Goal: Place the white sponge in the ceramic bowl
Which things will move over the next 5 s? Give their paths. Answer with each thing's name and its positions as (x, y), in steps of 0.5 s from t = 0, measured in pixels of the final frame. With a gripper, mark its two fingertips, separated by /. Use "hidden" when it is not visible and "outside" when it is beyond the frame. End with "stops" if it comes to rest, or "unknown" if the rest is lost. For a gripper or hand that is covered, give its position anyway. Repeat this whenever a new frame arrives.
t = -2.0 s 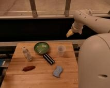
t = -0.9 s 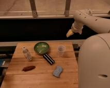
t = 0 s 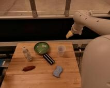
robot's right gripper: (67, 38)/(78, 35) (65, 46)/(75, 41) (62, 54)/(72, 49) (62, 54)/(72, 49) (57, 63)/(67, 57) (54, 68)/(63, 61) (53, 70)/(62, 62) (54, 71)/(62, 64) (54, 72)/(63, 66) (54, 74)/(62, 68) (56, 72)/(59, 70)

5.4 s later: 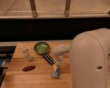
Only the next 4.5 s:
blue-gray sponge: (56, 72) (56, 69) (55, 62) (50, 53) (45, 48) (42, 44) (41, 43) (41, 43) (41, 46) (42, 48)
robot's right gripper: (57, 69)/(58, 69) (57, 66)/(57, 65) (55, 59)/(56, 59) (51, 51)/(52, 51) (45, 46)/(46, 45) (42, 43)/(43, 43) (42, 42)/(42, 42) (41, 43)/(43, 41) (39, 45)/(45, 39) (39, 45)/(45, 39)

